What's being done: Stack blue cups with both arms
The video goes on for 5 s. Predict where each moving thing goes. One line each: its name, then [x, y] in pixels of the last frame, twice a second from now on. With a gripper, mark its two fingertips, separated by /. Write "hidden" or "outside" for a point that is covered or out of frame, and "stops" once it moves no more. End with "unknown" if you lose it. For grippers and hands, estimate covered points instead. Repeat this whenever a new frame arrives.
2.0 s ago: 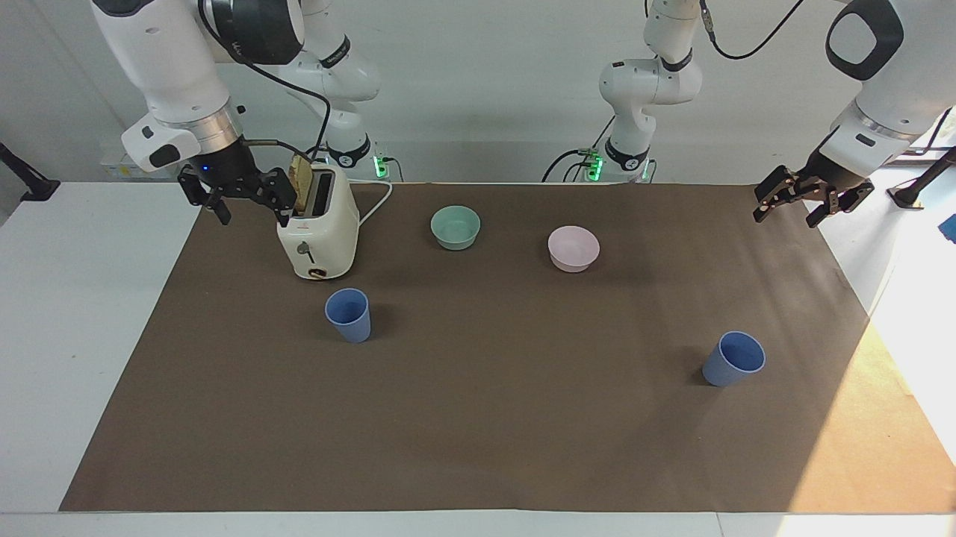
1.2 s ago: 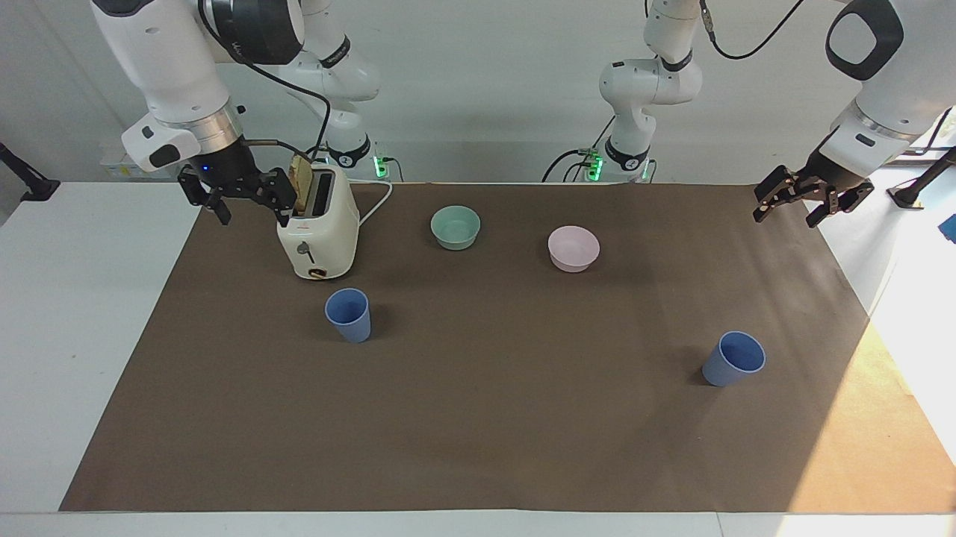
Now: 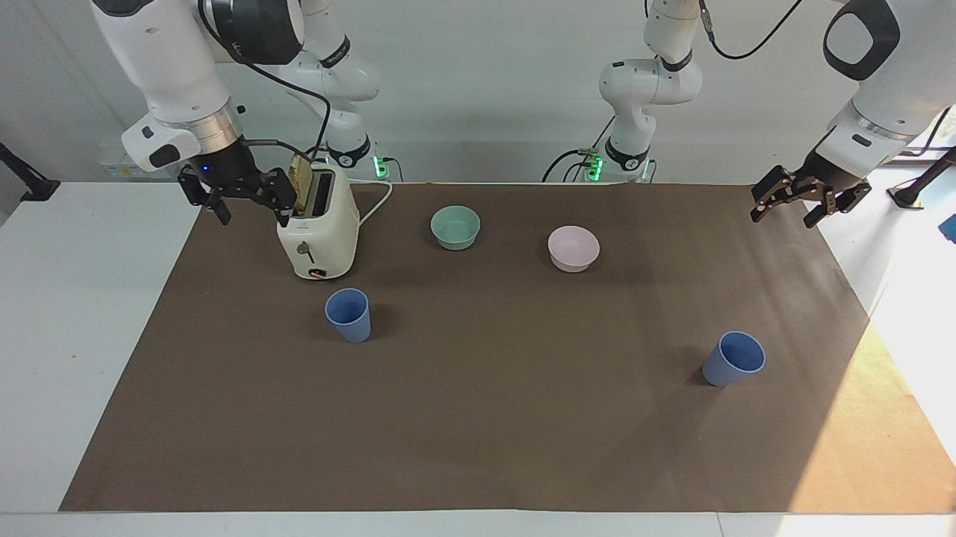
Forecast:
robot's left gripper: [758, 219]/[808, 223] [758, 219]/[808, 223] [757, 218]/[807, 222] [758, 219]/[808, 222] [758, 219]/[808, 223] [759, 219]/[809, 223] [763, 223]/[814, 226] [766, 229]/[818, 232] [763, 271]/[813, 273] [759, 310]/[804, 312] [753, 338]/[783, 338]

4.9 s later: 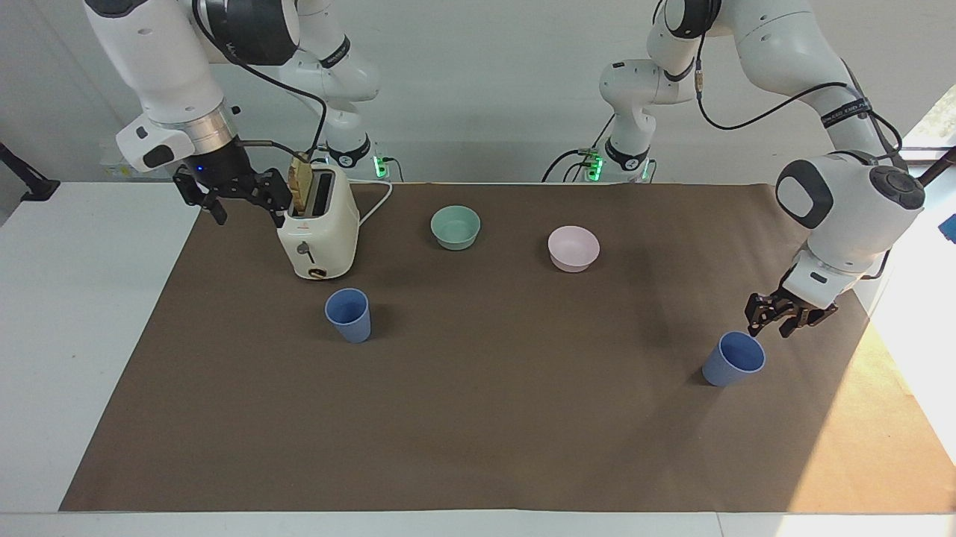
blue cup: [733, 359] [733, 359] [730, 359] [672, 343] [594, 324] [539, 310] stops
robot's left gripper: [754, 334]/[784, 334] [752, 352]/[779, 353] [747, 353]/[754, 353] [724, 343]/[726, 343] [606, 326]/[608, 326] [549, 308]/[553, 308] [545, 308]/[581, 304] [645, 277]/[688, 277] [726, 258]/[774, 260] [764, 227]/[816, 228] [761, 219]/[813, 220]
robot's right gripper: [225, 221]/[279, 224] [225, 221]/[280, 224] [225, 221]/[280, 224] [225, 221]/[279, 224] [225, 221]/[279, 224] [227, 224]/[281, 226] [240, 239]/[292, 241] [275, 294]/[322, 293] [300, 307]/[344, 305] [313, 309]/[341, 307] [329, 309]/[332, 309]

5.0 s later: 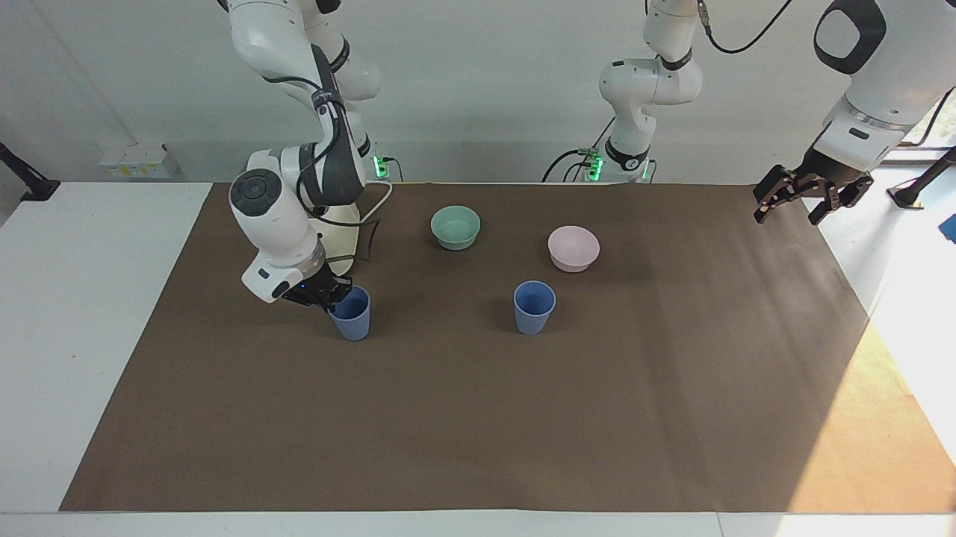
blue cup: [350, 312] [381, 288] [457, 261] [514, 255] [536, 274] [538, 280] [539, 283] [536, 295] stops
robot's right gripper: [329, 309]/[331, 309] [350, 288]/[353, 287] [436, 252]/[439, 252] [493, 244]/[496, 244] [514, 265]/[516, 265] [514, 272]/[517, 272] [514, 273]/[517, 272] [512, 278]/[522, 277] [478, 281]/[524, 280] [381, 270]/[433, 272] [251, 220]/[308, 223]

